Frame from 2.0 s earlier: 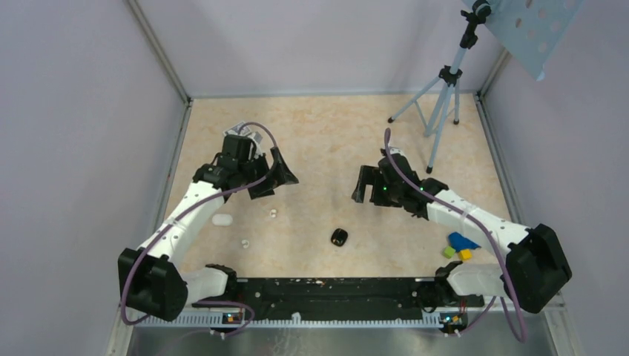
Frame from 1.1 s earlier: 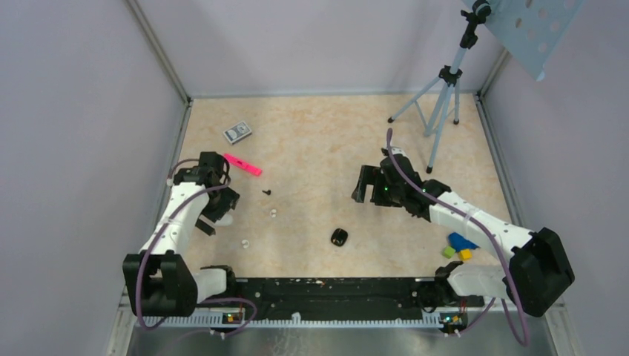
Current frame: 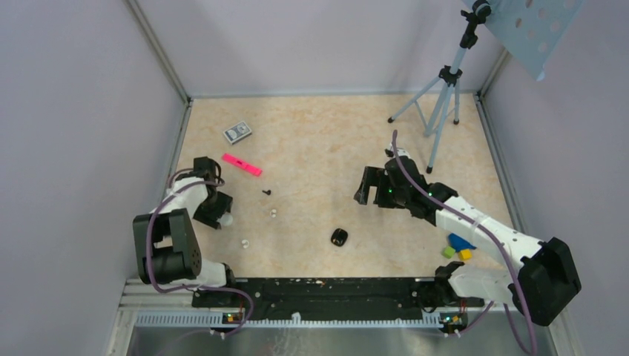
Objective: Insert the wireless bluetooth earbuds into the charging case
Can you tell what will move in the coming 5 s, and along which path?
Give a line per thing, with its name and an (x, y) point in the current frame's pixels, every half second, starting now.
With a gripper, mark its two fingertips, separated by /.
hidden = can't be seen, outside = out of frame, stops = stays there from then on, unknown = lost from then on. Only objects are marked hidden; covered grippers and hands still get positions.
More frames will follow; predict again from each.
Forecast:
white charging case: (224, 219) (227, 216) (320, 187) (338, 209) stops
robot's left gripper: (219, 228)/(227, 213) (226, 222)/(232, 213) (313, 188)/(325, 186) (334, 214)/(346, 216) (327, 204)/(352, 205) (289, 191)/(312, 185) (296, 201)/(318, 195) (297, 210)/(318, 203) (310, 214)/(328, 207) (312, 208)/(331, 201) (313, 207)/(331, 200)
robot's right gripper: (355, 196)/(381, 199) (359, 196)/(384, 199) (372, 191)/(399, 194) (397, 188)/(423, 197) (395, 189)/(421, 199) (354, 209)/(378, 213) (340, 210)/(356, 214) (339, 213)/(351, 216) (339, 210)/(349, 213) (337, 209)/(342, 211) (341, 209)/(345, 210)

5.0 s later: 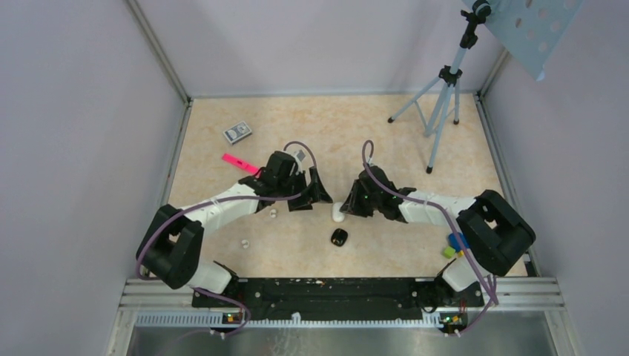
robot's left gripper: (313, 207)/(331, 201) (312, 213)/(326, 208) (323, 214)/(334, 211) (325, 213)/(332, 211) (328, 213)/(334, 211) (328, 211)/(335, 209) (330, 209)/(336, 208) stops

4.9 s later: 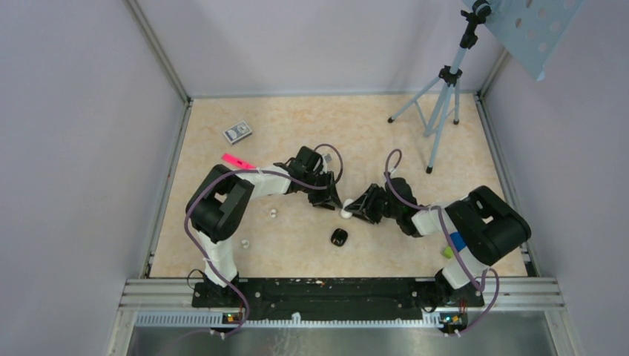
white charging case: (347, 208) (347, 207) (346, 203) (344, 191) (342, 179) (340, 176) (340, 173) (339, 172) (338, 175) (333, 171) (317, 162)
robot's left gripper: (334, 209)/(341, 208) (334, 209)/(342, 207) (320, 210)/(336, 208) (319, 172)/(340, 170) (328, 174)/(339, 170) (336, 175)/(338, 170) (338, 173)/(338, 171) (338, 175)/(338, 174) (337, 177)/(337, 176) (334, 174)/(334, 172) (315, 164)/(315, 162)
robot's right gripper: (345, 208)/(349, 212) (345, 208)/(348, 211) (348, 200)/(351, 203) (344, 191)/(346, 193) (343, 181)/(344, 182) (339, 173)/(339, 175) (340, 172)/(339, 173) (340, 175)/(339, 176) (341, 177)/(340, 179) (343, 177)/(343, 180) (350, 169)/(355, 169)

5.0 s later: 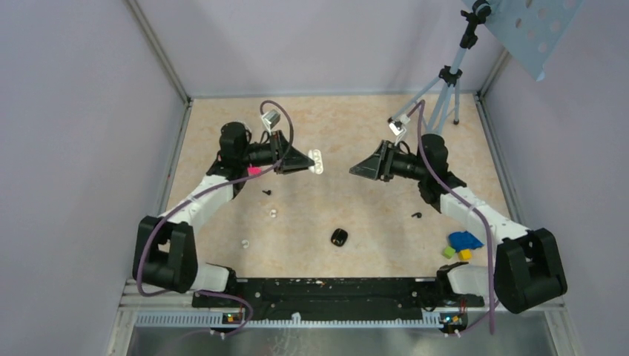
white charging case: (316, 161) (258, 156) (243, 148) (234, 133) (237, 135) (239, 137) (240, 138) (256, 150) (297, 176) (309, 187) (311, 186)
white earbud: (245, 244) (245, 244) (245, 244) (245, 244) hidden hidden hidden hidden hidden hidden (359, 209)
robot's left gripper: (312, 163)/(313, 161) (262, 164)/(263, 161) (241, 154)/(242, 150) (233, 134)/(234, 130) (235, 137)/(236, 133) (237, 139)/(237, 135) (237, 139)/(237, 135) (251, 149)/(252, 145) (301, 179)/(303, 177) (307, 188)/(310, 186) (309, 188)/(312, 186)
robot's right gripper: (351, 169)/(356, 170) (328, 192)/(338, 189) (272, 223)/(280, 215) (250, 243)/(256, 233) (245, 245)/(251, 233) (240, 246)/(245, 236) (252, 237)/(255, 232) (315, 203)/(319, 200) (356, 198)/(362, 197) (357, 200)/(368, 198) (362, 205)/(367, 204)

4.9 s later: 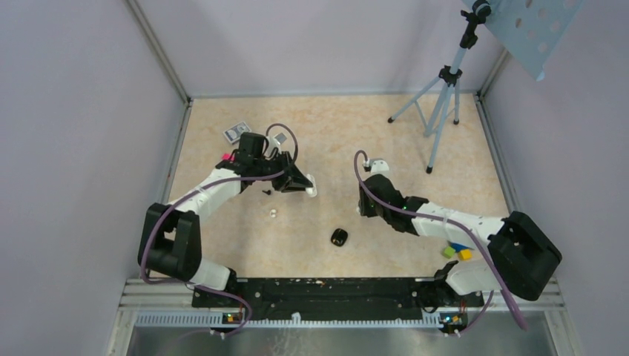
robot's right gripper: (360, 203)/(366, 202) (362, 212)/(367, 211) (357, 212)/(361, 210) (356, 210)/(360, 208) (358, 205)/(361, 203) (361, 199)/(361, 199) (360, 194)/(360, 194) (349, 205)/(349, 205) (348, 204)/(348, 204) (358, 202)/(359, 203) (357, 204)/(361, 206)

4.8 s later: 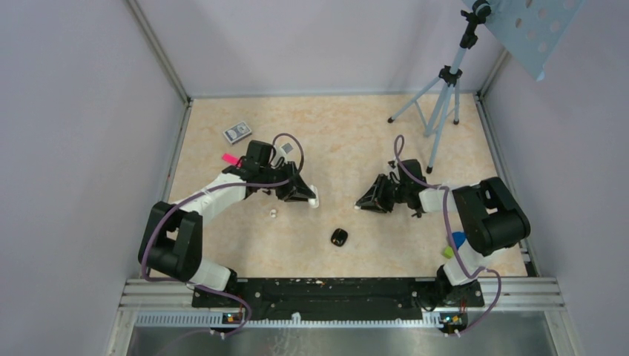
white charging case: (313, 197) (313, 197) (314, 198) (314, 199) (316, 200) (317, 201) (320, 200) (330, 193) (338, 183) (341, 176) (341, 174)
white earbud: (357, 208) (357, 208) (357, 208) (356, 208) (355, 207) (354, 207) (358, 204) (357, 190) (354, 179) (350, 177) (345, 178)
robot's left gripper: (312, 198)/(314, 196) (312, 198)/(315, 197) (312, 199)/(315, 197) (313, 200)/(316, 198) (314, 201)/(317, 200) (315, 202)/(318, 201) (318, 200)/(321, 199) (330, 194)/(332, 193) (336, 185)/(338, 184) (339, 177)/(340, 176) (339, 176)/(340, 175)
robot's right gripper: (357, 203)/(361, 206) (358, 204)/(361, 206) (358, 203)/(361, 206) (356, 204)/(359, 206) (354, 203)/(358, 204) (352, 204)/(354, 205) (358, 205)/(358, 205) (354, 186)/(354, 186) (357, 176)/(357, 176) (350, 173)/(350, 173) (345, 177)/(345, 177)

